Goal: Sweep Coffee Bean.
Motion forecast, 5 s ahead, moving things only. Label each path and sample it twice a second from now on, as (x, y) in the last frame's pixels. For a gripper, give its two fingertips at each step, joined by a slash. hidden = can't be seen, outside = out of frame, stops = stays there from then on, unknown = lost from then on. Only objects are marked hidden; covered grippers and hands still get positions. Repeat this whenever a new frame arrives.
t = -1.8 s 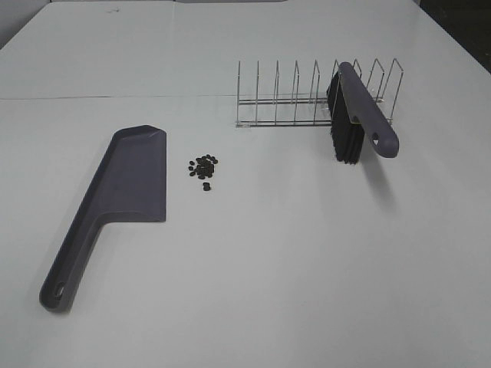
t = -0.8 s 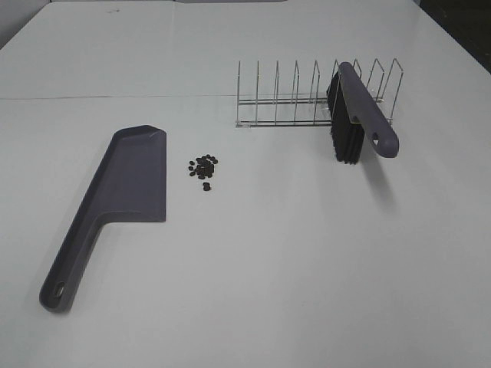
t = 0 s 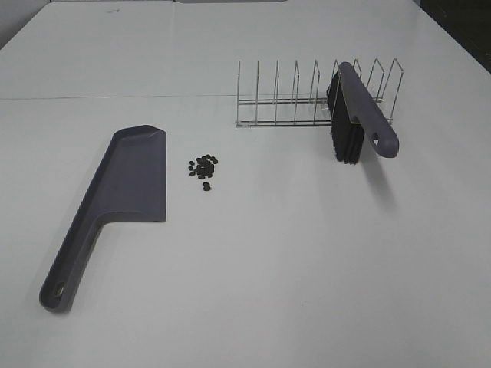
left gripper: outside outside outside outside outside outside outside (8, 183)/(52, 184) (38, 235)/(96, 234) (45, 247)/(99, 247) (52, 253)/(95, 254)

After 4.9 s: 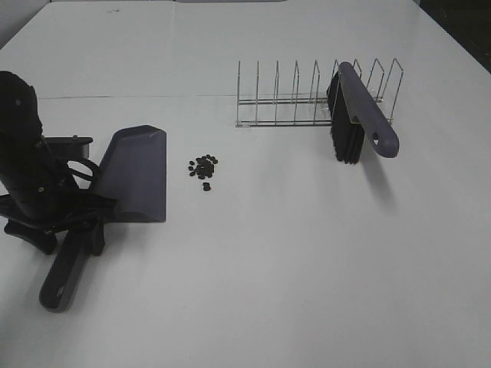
purple-gray dustpan: (114, 199) (111, 197) (110, 184) (109, 180) (109, 180) (109, 180) stops
purple-gray hand brush with black bristles: (357, 116) (357, 116) (357, 116) (357, 116) (357, 116) (357, 116) (357, 116) (357, 116) (358, 116) (359, 116) (362, 78)
left gripper: (49, 254)/(97, 255) (59, 250)/(89, 252) (57, 236)/(87, 238) (56, 232)/(86, 234) stops
right gripper: outside outside outside outside outside outside (339, 29)/(387, 26) (339, 66)/(381, 64) (341, 91)/(376, 89) (345, 105)/(371, 102) outside

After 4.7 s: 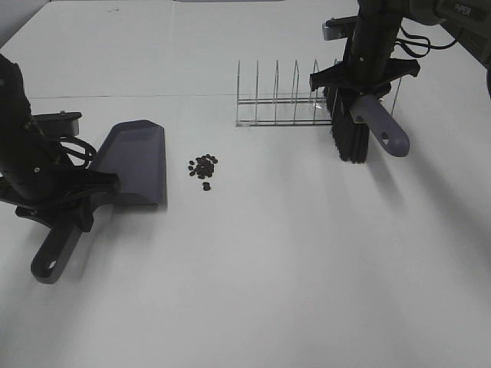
purple-gray dustpan: (110, 183) (108, 184) (109, 186) (128, 197) (137, 203) stops
purple-gray hand brush with black bristles: (360, 116) (363, 59) (362, 8) (323, 73) (293, 154) (270, 191) (226, 188) (199, 157) (253, 123) (313, 117) (367, 140)
pile of dark coffee beans: (203, 169) (203, 169) (203, 169) (203, 169) (203, 169) (203, 169) (176, 178) (150, 188) stops
left gripper: (56, 230)/(86, 232) (53, 230)/(83, 233) (53, 231)/(83, 234) (74, 245)/(102, 248) (83, 253)/(111, 257) stops
right gripper: (346, 108)/(370, 105) outside outside (282, 109)/(310, 103) (268, 145)/(294, 137) (243, 184)/(267, 174) (203, 182)/(227, 172) (176, 148)/(202, 139) (228, 112)/(254, 103) (287, 105)/(313, 96) (338, 128)/(367, 118)

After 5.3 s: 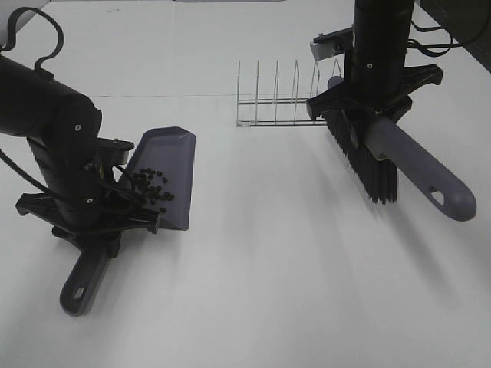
purple-gray hand brush with black bristles: (388, 152) (381, 145) (374, 138) (374, 131) (381, 129) (399, 141) (397, 152) (392, 148) (385, 140) (372, 130) (361, 123)
right gripper: (357, 139)/(388, 129) (355, 134)/(384, 126) (352, 129)/(379, 123) (355, 119)/(383, 114) (363, 115)/(392, 111) (379, 127)/(409, 123) (376, 138)/(406, 133) (371, 134)/(401, 129) (365, 128)/(394, 124) (352, 118)/(380, 114) (345, 111)/(372, 107)

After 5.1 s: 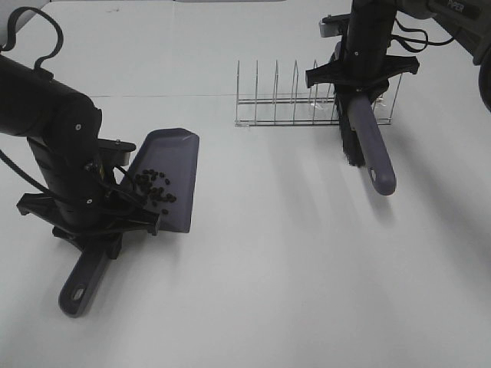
purple-gray dustpan: (140, 205) (141, 205) (141, 205) (143, 204) (153, 196) (163, 195) (172, 199) stops
pile of dark coffee beans: (152, 189) (152, 189) (152, 189) (155, 188) (165, 181) (174, 181) (182, 186) stops
left gripper: (84, 254)/(114, 259) (84, 254)/(114, 259) (84, 254)/(114, 259) (87, 252)/(116, 257) (100, 245)/(130, 249) (112, 246)/(142, 248) (117, 241)/(152, 243) (88, 186)/(146, 190) outside outside outside
right gripper: (344, 110)/(371, 107) (340, 98)/(374, 96) (337, 87)/(377, 85) (334, 72)/(380, 71) (331, 48)/(382, 48) (339, 56)/(394, 56) (357, 88)/(418, 87) (394, 126)/(461, 123) outside outside outside

